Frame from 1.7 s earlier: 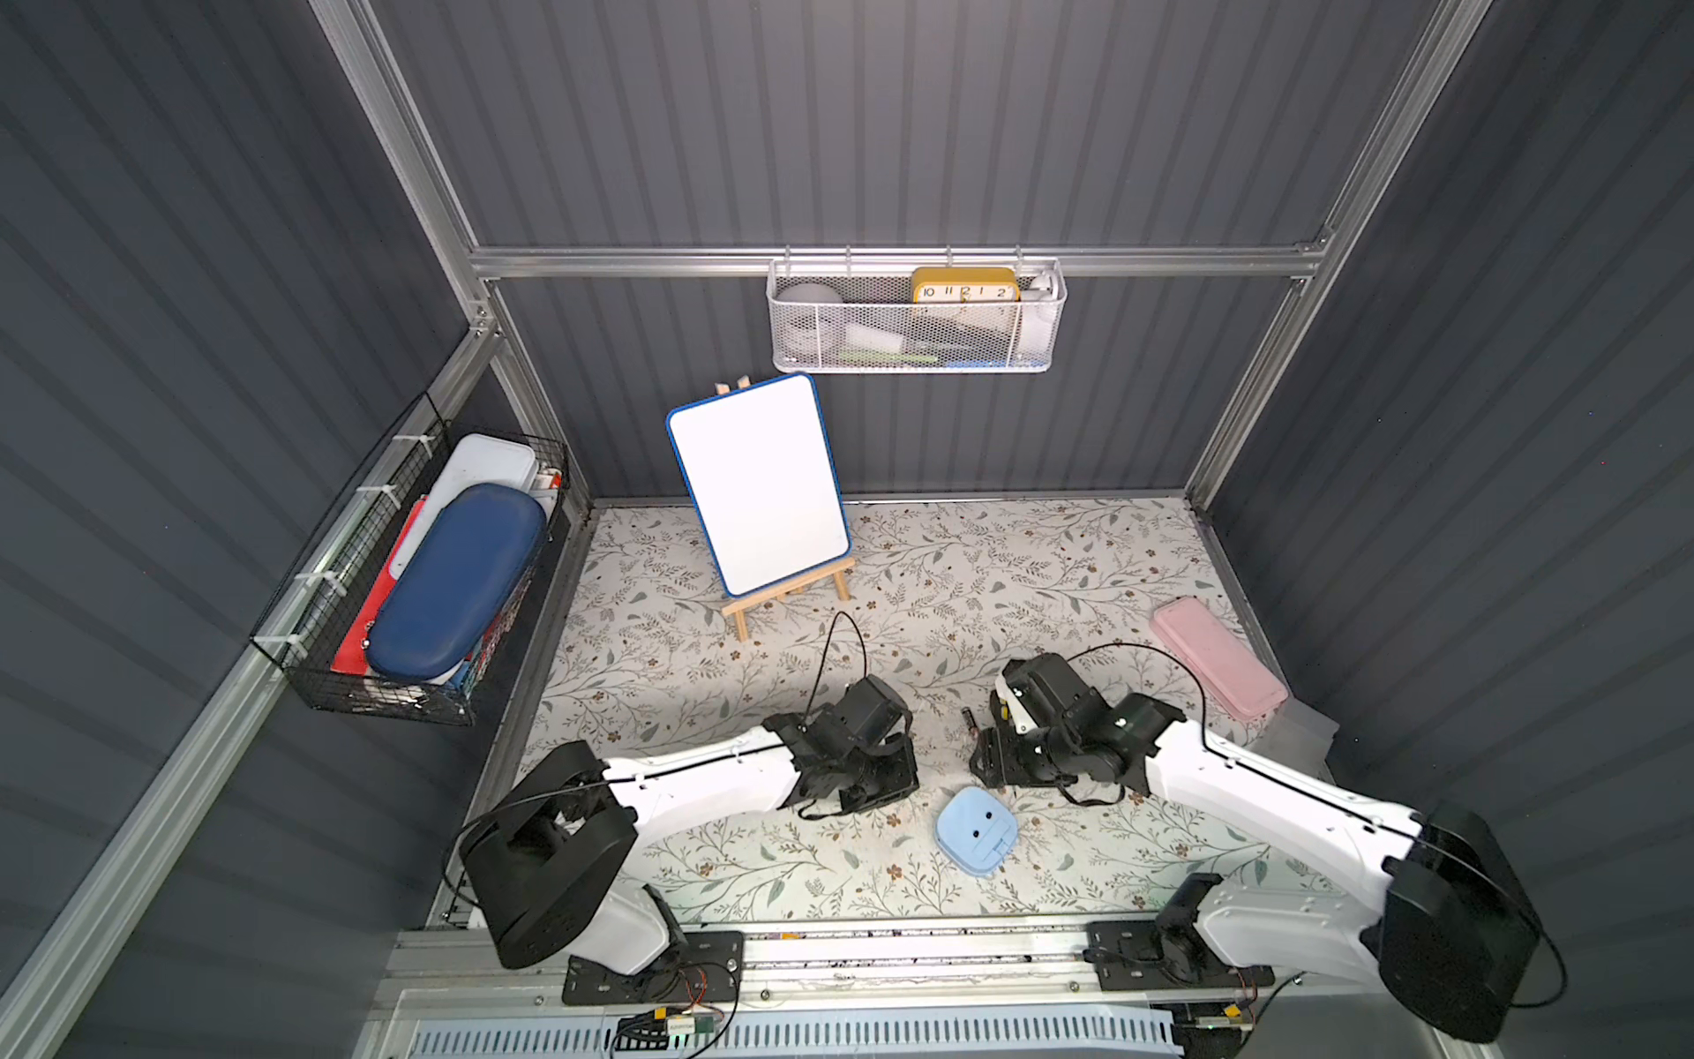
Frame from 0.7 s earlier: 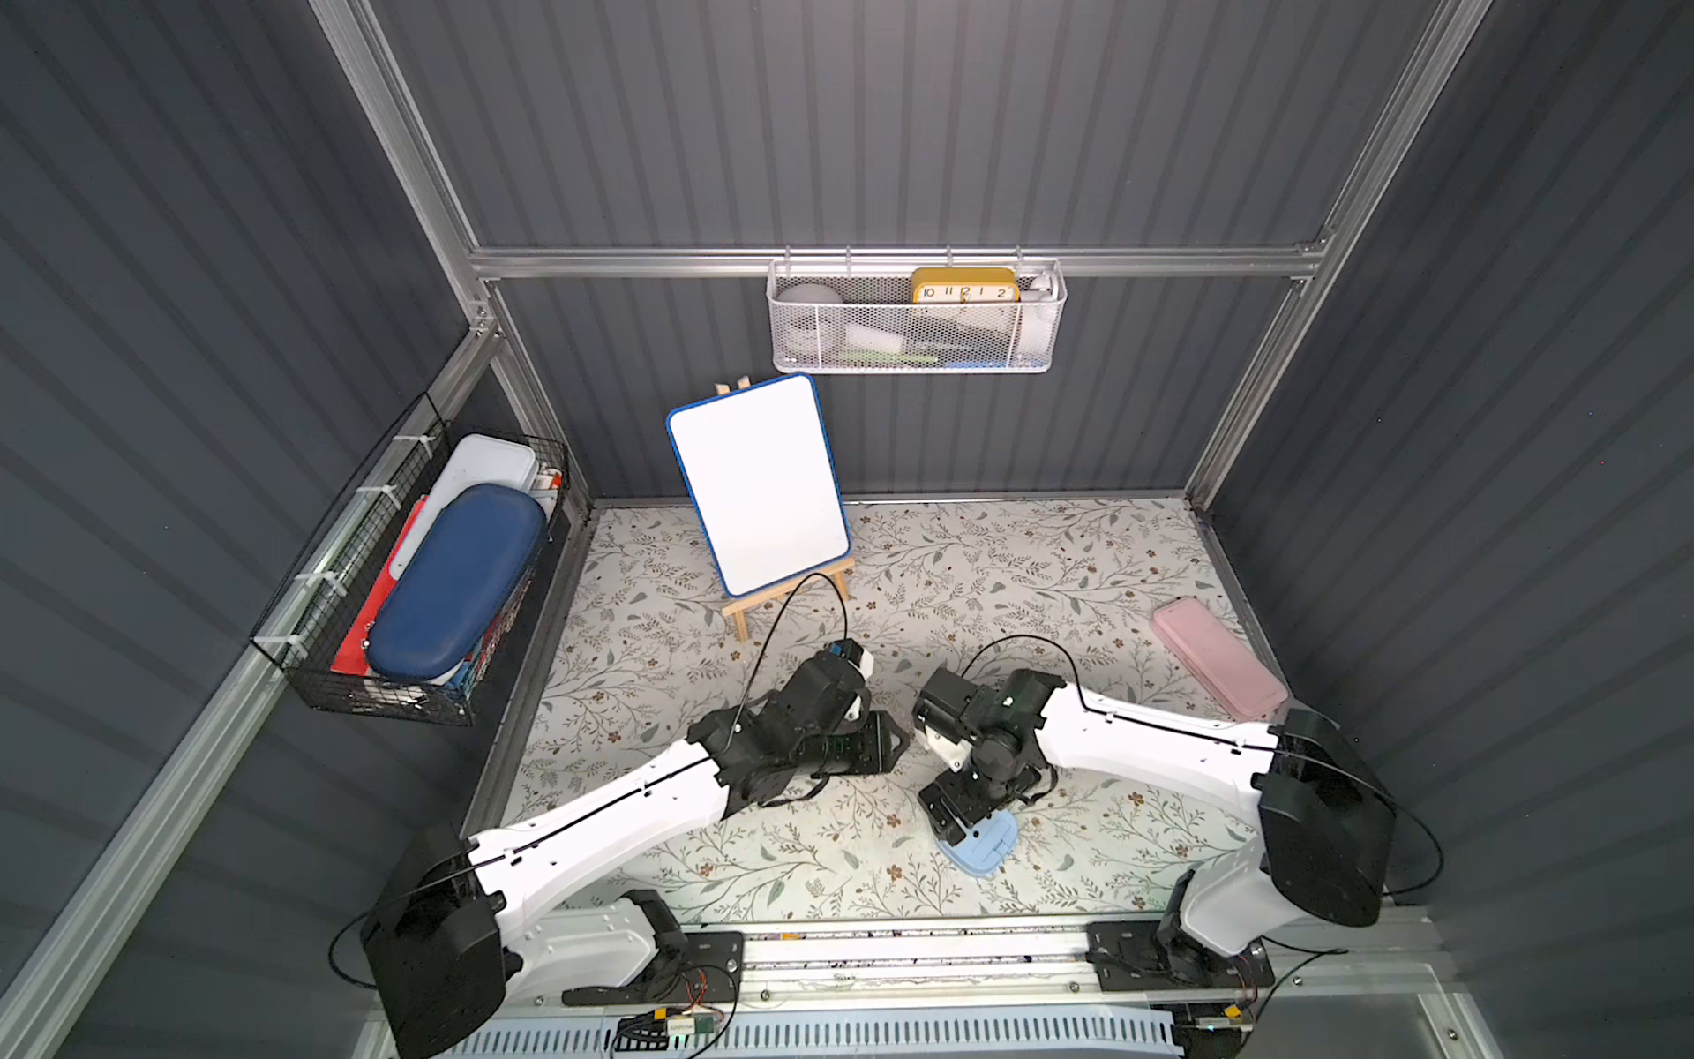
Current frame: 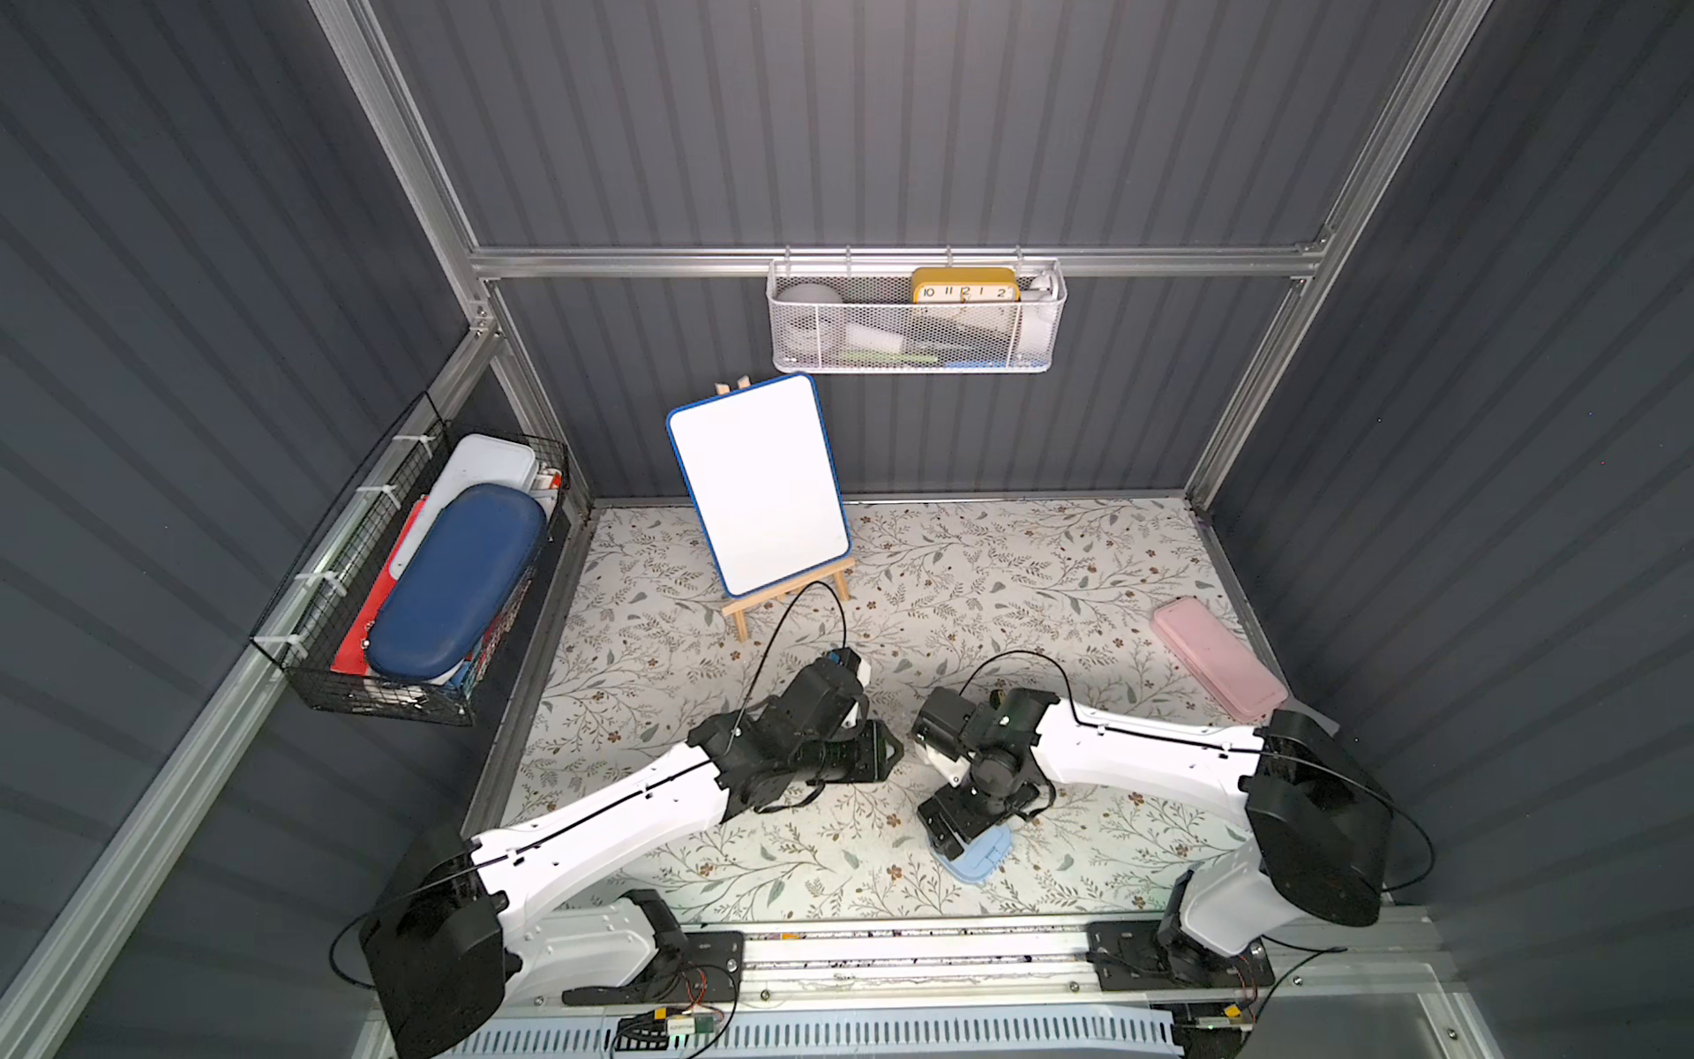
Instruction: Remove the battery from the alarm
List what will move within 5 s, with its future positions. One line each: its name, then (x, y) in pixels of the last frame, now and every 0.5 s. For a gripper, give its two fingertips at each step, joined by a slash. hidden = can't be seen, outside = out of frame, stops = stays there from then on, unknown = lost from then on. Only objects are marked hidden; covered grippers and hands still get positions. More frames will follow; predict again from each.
light blue alarm clock: (974, 845) (966, 839) (954, 814) (949, 800) (952, 800) (953, 800) (953, 799) (951, 795) (944, 789) stops
robot's left gripper: (878, 748)/(899, 747) (876, 750)/(899, 749) (870, 745)/(893, 744) (862, 746)/(887, 744) (860, 753)/(886, 750) (859, 760)/(886, 759) (859, 762)/(886, 761) (850, 760)/(882, 757) (845, 752)/(877, 744) (874, 770)/(908, 766) (891, 774)/(922, 768)
robot's right gripper: (939, 848)/(989, 807) (935, 847)/(985, 807) (908, 803)/(962, 770) (905, 781)/(959, 747) (919, 810)/(971, 773) stops

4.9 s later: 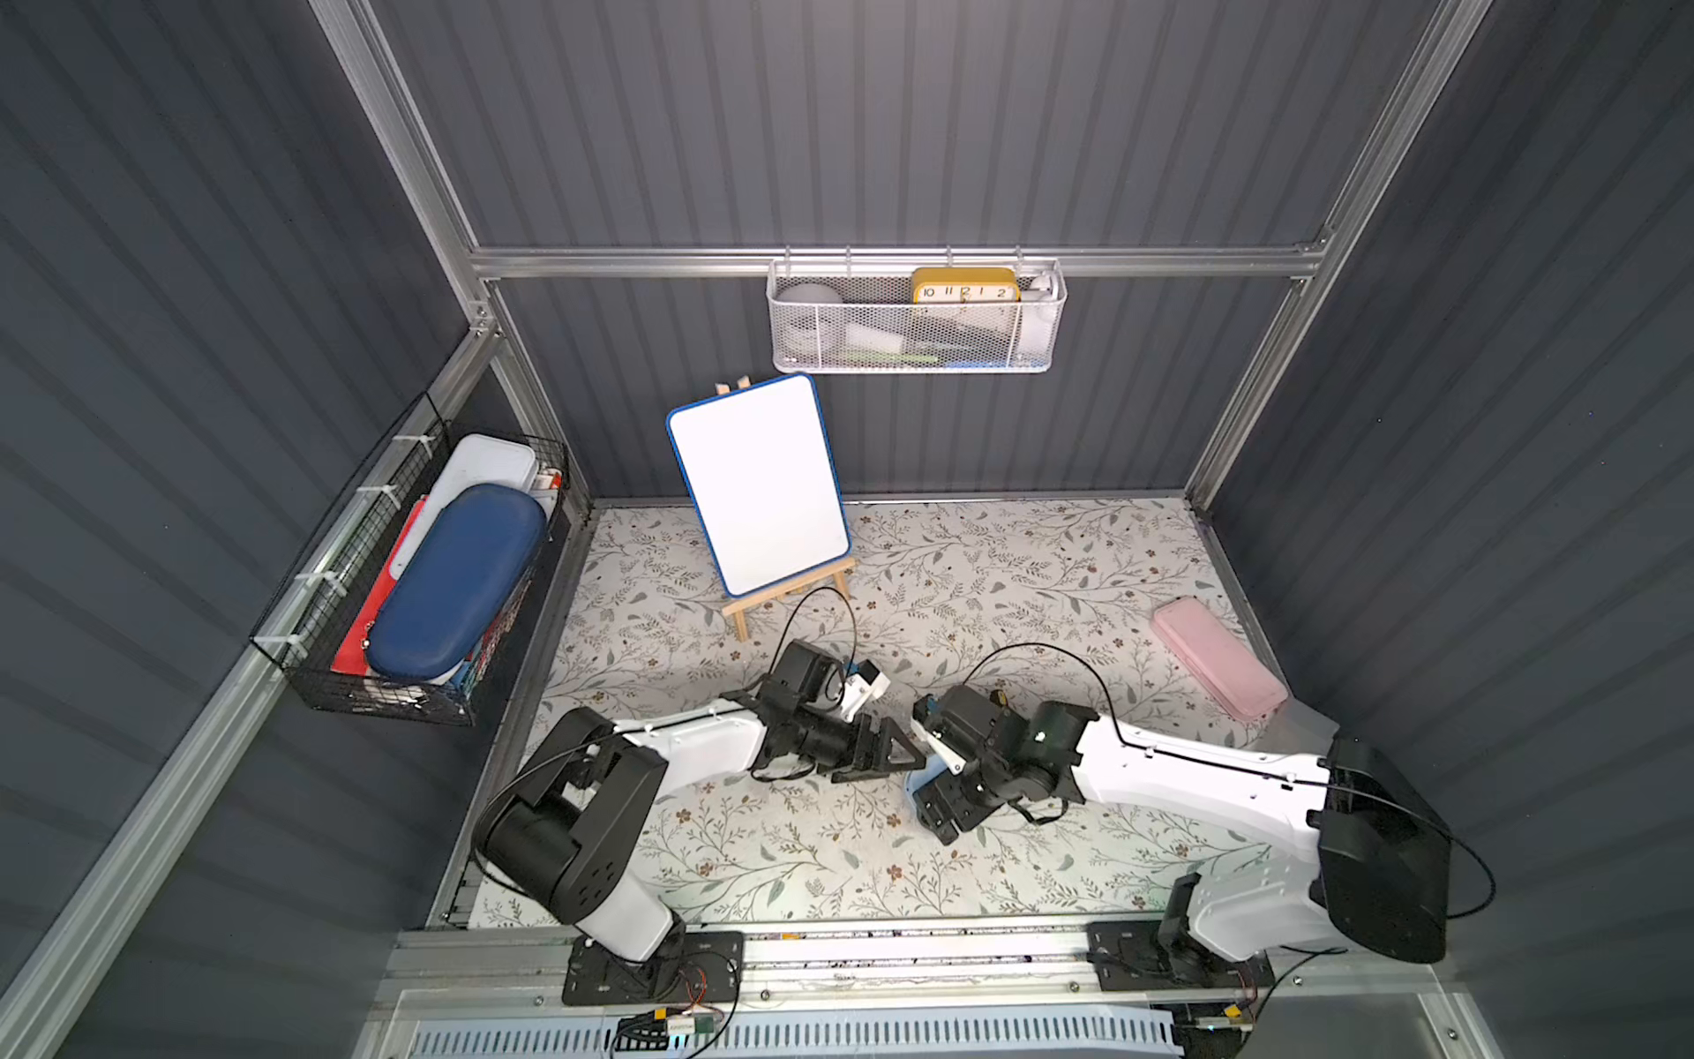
light blue alarm clock: (937, 786) (934, 786) (932, 786) (932, 786) (932, 785) (925, 773) (907, 718) (878, 700) (827, 716) (823, 717) hidden
robot's left gripper: (890, 770)/(921, 765) (901, 771)/(926, 766) (903, 779)/(926, 773) (911, 780)/(925, 776) (913, 781)/(924, 778) (902, 765)/(917, 763) (881, 706)/(902, 707) (862, 688)/(887, 699) (797, 700)/(821, 708) (795, 708)/(817, 715) (804, 712)/(822, 722)
robot's right gripper: (924, 819)/(972, 779) (923, 821)/(970, 780) (919, 819)/(966, 777) (917, 817)/(964, 775) (918, 816)/(965, 774) (921, 794)/(973, 752) (967, 740)/(1032, 721) (967, 696)/(1030, 692) (1001, 692)/(1067, 695) (1006, 708)/(1072, 711) (1006, 712)/(1072, 714)

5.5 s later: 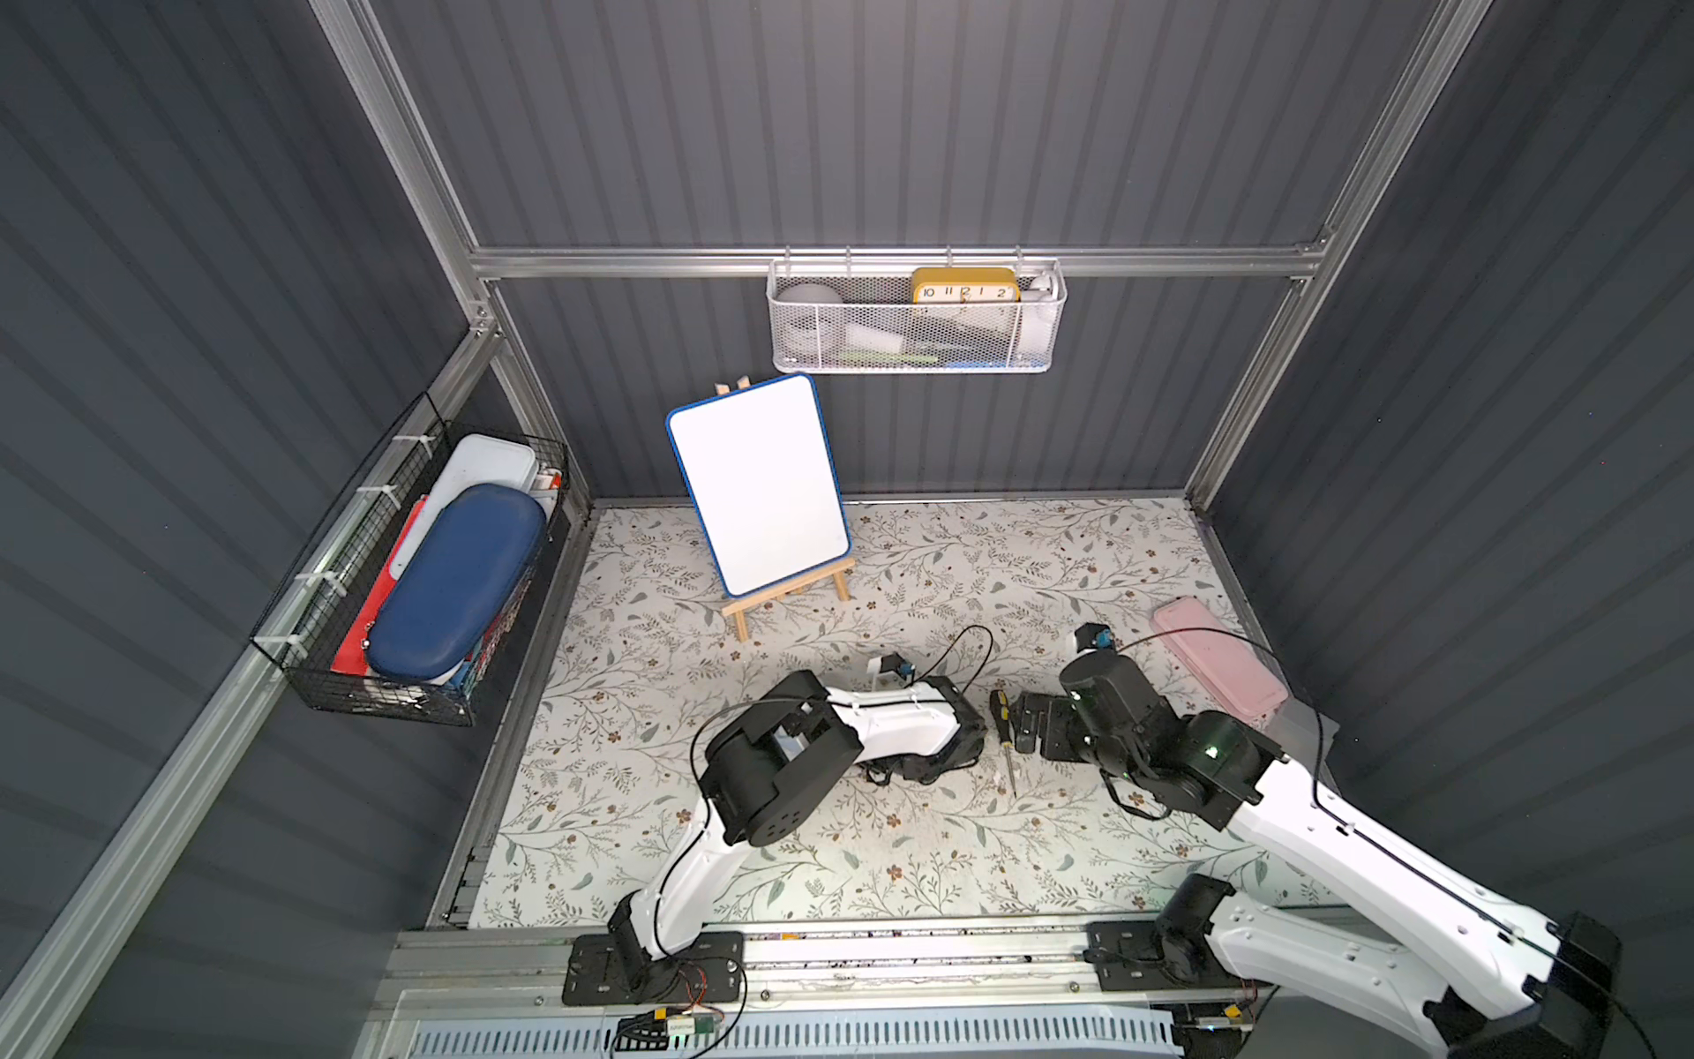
light blue alarm clock: hidden hidden (823, 717) (823, 717) (823, 717) (844, 731) (879, 765) stops
robot's left gripper: (814, 714)/(830, 725) (821, 728)/(845, 745) (829, 724)/(868, 728) (756, 718)/(756, 718) (770, 712)/(770, 712) (805, 716)/(805, 716) (859, 710)/(859, 710) (772, 655)/(833, 640) (696, 563)/(767, 560) (645, 594)/(710, 599) (656, 609)/(719, 613)
robot's right gripper: (1012, 712)/(1079, 714) (1016, 718)/(1083, 720) (1007, 726)/(1050, 724) (880, 671)/(880, 671) (837, 677)/(837, 677) (873, 715)/(873, 715) (914, 728)/(914, 728) (962, 667)/(1022, 660) (1089, 591)/(1162, 591) (1078, 655)/(1139, 655) (1082, 626)/(1143, 629)

